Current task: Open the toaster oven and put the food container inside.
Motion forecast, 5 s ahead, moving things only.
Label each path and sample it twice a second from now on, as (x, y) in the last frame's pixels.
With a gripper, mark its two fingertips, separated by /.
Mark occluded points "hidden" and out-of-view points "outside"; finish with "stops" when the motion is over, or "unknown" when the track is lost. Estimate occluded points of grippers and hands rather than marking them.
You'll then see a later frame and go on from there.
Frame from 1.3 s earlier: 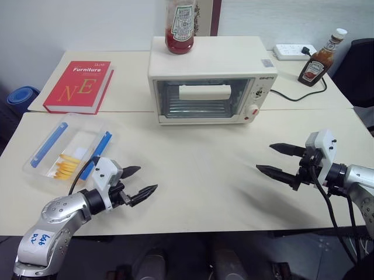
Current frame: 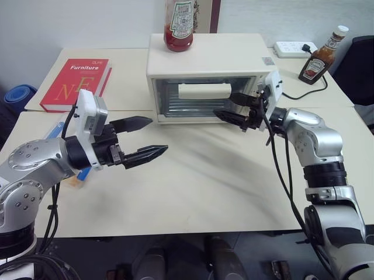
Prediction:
glass toaster oven door with white handle: (203, 99) (202, 110) (202, 116) (202, 127) (203, 136) (204, 140) (205, 144) stops
clear container of fries with blue clips: (69, 150) (69, 150) (69, 150) (69, 150) (70, 149) (72, 148) (74, 147) (76, 150) (78, 153) (80, 157) (154, 141)
left gripper: (153, 120)/(168, 146) (156, 93)/(170, 114) (164, 87)/(172, 97) (170, 115)/(174, 119) (138, 141)/(149, 143) (84, 160)/(106, 159) (29, 179)/(64, 175) (37, 178)/(61, 170) (47, 171)/(61, 168) (57, 164)/(61, 166) (126, 134)/(127, 138)
right gripper: (226, 95)/(213, 111) (222, 113)/(208, 133) (221, 122)/(207, 143) (242, 142)/(231, 164) (246, 148)/(241, 174) (229, 136)/(231, 165) (212, 124)/(221, 156) (214, 128)/(222, 158) (219, 132)/(225, 162) (225, 136)/(228, 165) (249, 144)/(244, 170)

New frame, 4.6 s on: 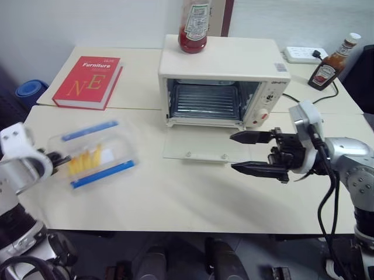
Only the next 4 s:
clear container of fries with blue clips: (92, 153) (169, 138) (201, 138) (205, 140) (206, 140) (204, 128) (202, 108) (201, 96) (200, 97)
left gripper: (67, 156)/(71, 158) (140, 128)/(141, 133) (170, 117)/(171, 120) (160, 85)/(162, 88) (172, 151)/(174, 153) (183, 148)/(185, 151) (187, 122)/(189, 125) (178, 113)/(181, 120) (144, 132)/(150, 155)
right gripper: (230, 137)/(231, 166) (254, 145)/(248, 171) (262, 148)/(251, 173) (260, 156)/(251, 174) (236, 175)/(234, 180) (230, 158)/(229, 160) (229, 126)/(228, 128) (232, 124)/(230, 126) (233, 181)/(231, 183)

